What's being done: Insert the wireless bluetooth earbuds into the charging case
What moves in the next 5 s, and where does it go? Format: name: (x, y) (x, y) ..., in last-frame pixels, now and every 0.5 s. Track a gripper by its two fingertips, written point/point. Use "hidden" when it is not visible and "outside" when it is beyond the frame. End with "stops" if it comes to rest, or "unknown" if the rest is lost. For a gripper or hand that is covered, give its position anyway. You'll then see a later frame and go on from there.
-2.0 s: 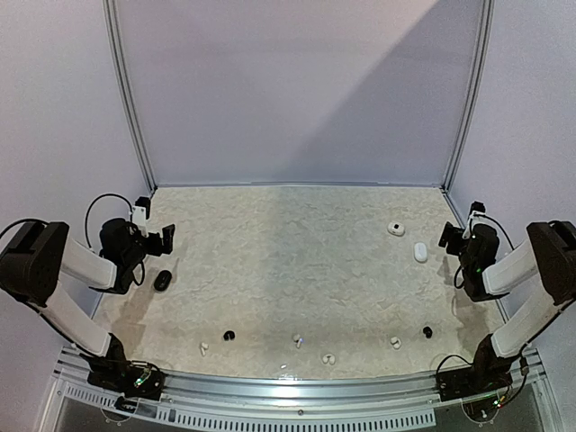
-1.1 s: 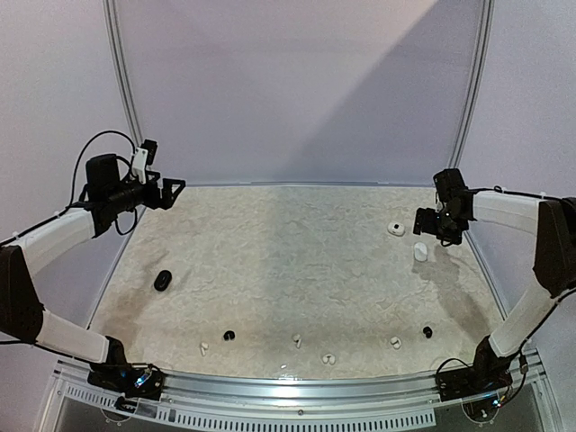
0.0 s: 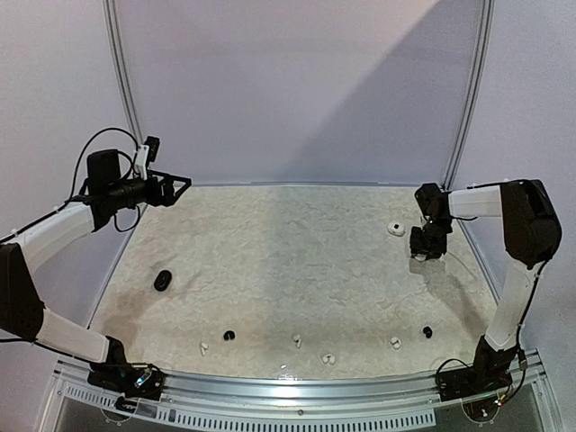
white oval charging case: (420, 252) (334, 176) hidden hidden (240, 176) (241, 178) (240, 178) (248, 178) stops
robot's left gripper: (169, 177)/(190, 182) (196, 162)/(208, 164) (232, 172)/(236, 182) (234, 176)/(236, 178) (234, 178)/(234, 182) (237, 180)/(235, 186) (237, 179)/(234, 189) (239, 181)/(238, 189) (241, 174)/(240, 180) stops
robot's right gripper: (413, 255)/(424, 257) (331, 188)/(344, 180) (252, 185)/(259, 168) (238, 185)/(245, 167) (245, 203)/(263, 164) (246, 192)/(255, 174) (244, 193)/(247, 187) (253, 190)/(256, 183) stops

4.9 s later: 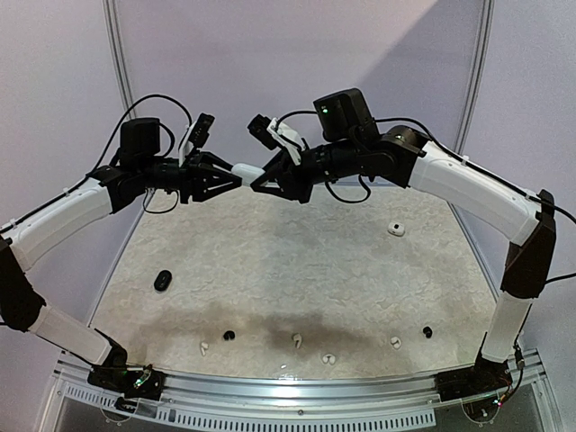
white oval charging case: (248, 175) (247, 174) (247, 174) (248, 181) (246, 189) (246, 195) (249, 194) (250, 191) (248, 191) (246, 205) (245, 217)
robot's left gripper: (242, 175)/(240, 182) (242, 177)/(239, 184) (242, 177)/(240, 183) (243, 183)/(241, 189) (240, 191)/(238, 201) (240, 198)/(238, 207) (243, 202)/(242, 209) (243, 195)/(243, 201) (240, 193)/(241, 198) (238, 213)/(238, 219) (237, 228)/(236, 235)
robot's right gripper: (252, 188)/(256, 181) (251, 187)/(254, 179) (251, 187)/(254, 180) (247, 194)/(255, 175) (248, 193)/(256, 176) (251, 187)/(261, 172) (252, 189)/(263, 172) (265, 176)/(281, 164) (371, 254)/(390, 253) (414, 323)/(425, 323) (400, 335)/(407, 335)

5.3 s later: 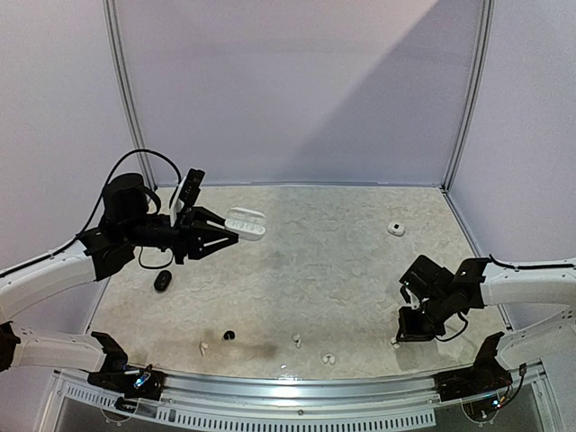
white clip earbud: (395, 342) (390, 343) (342, 279) (294, 214) (252, 214) (249, 238) (254, 238) (255, 238) (255, 239) (256, 237) (259, 237)
robot's right gripper: (397, 339)/(404, 339) (389, 341)/(393, 341) (391, 332)/(392, 332) (330, 203)/(330, 203) (254, 214)/(254, 213) (249, 239)/(249, 238) (255, 238)/(256, 236) (257, 236)/(258, 235) (257, 239)/(258, 235) (256, 245)/(259, 233) (255, 213)/(263, 191)

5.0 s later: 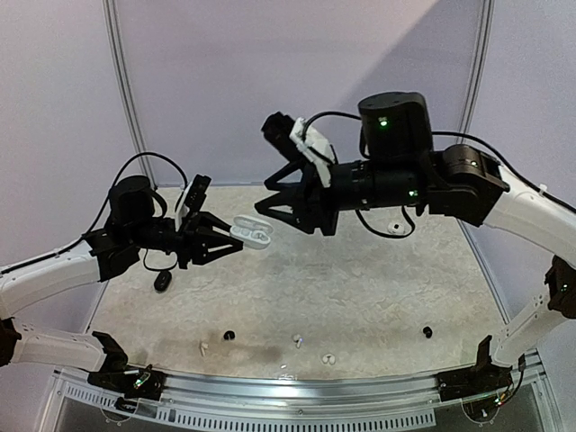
white clip earbud: (328, 359) (328, 359) (328, 359) (328, 359) (328, 359) (327, 361) (314, 323) (301, 283) (265, 201) (243, 221) (238, 236)
robot's right gripper: (257, 209)/(266, 186) (316, 280)/(326, 271) (323, 335)/(329, 329) (325, 350)/(330, 345) (326, 356)/(331, 351) (325, 362)/(330, 357) (325, 365)/(326, 364) (301, 307)/(302, 306) (261, 199)/(262, 198) (236, 235)/(236, 233) (238, 240)/(238, 238)

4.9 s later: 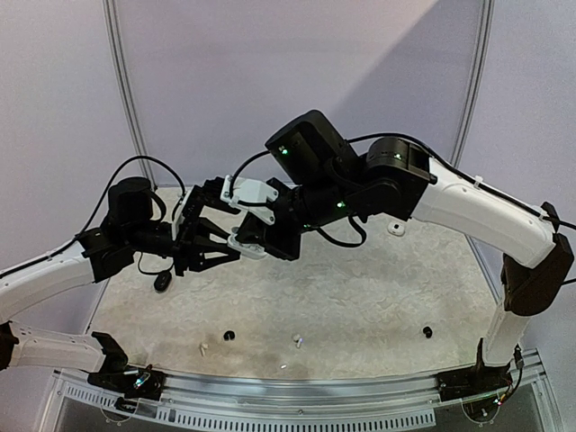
white oval charging case: (248, 242) (248, 242) (249, 244) (249, 241) (247, 240) (246, 236) (253, 235) (260, 234) (257, 247) stops
robot's left gripper: (241, 246)/(239, 255) (241, 245)/(239, 254) (242, 247)/(240, 256) (242, 243)/(241, 251) (238, 243)/(238, 253) (237, 236)/(238, 245) (244, 225)/(247, 228) (252, 242)/(257, 239) (246, 253)/(261, 240) (222, 250)/(248, 238) (219, 233)/(244, 222)
robot's right gripper: (237, 241)/(238, 239) (236, 240)/(237, 238) (237, 248)/(238, 238) (231, 245)/(235, 229) (247, 182)/(259, 168) (245, 224)/(257, 212) (334, 189)/(367, 179) (376, 215)/(407, 216) (383, 222)/(412, 224) (383, 227)/(405, 232) (385, 227)/(401, 230)

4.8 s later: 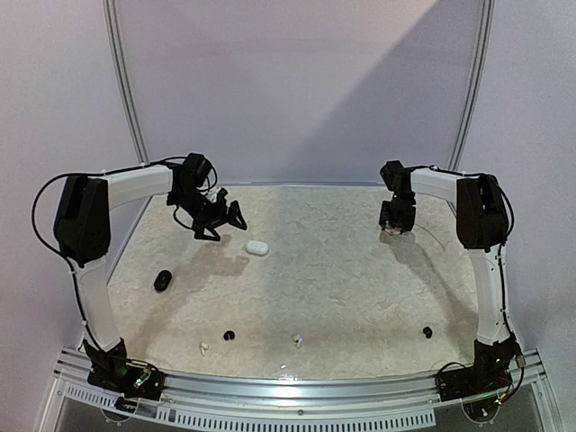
white charging case with black spot: (393, 228) hidden (292, 154) (278, 157) (273, 163) (267, 176) (258, 198) (255, 203) (251, 203) (253, 170) (251, 155)
robot's left gripper: (219, 239)/(245, 227) (214, 200)/(236, 195) (237, 139)/(252, 139) (258, 150)/(267, 153) (264, 164)/(267, 165) (261, 172)/(264, 175) (249, 197)/(248, 205) (248, 201)/(246, 209) (251, 195)/(245, 219) (239, 179)/(238, 194) (242, 154)/(239, 165)
robot's right gripper: (386, 227)/(401, 230) (376, 217)/(392, 219) (291, 156)/(308, 139) (260, 166)/(278, 144) (258, 171)/(276, 149) (253, 188)/(282, 148) (275, 196)/(284, 173) (262, 208)/(265, 195) (261, 205)/(263, 198) (261, 166)/(263, 160) (260, 151)/(263, 145)

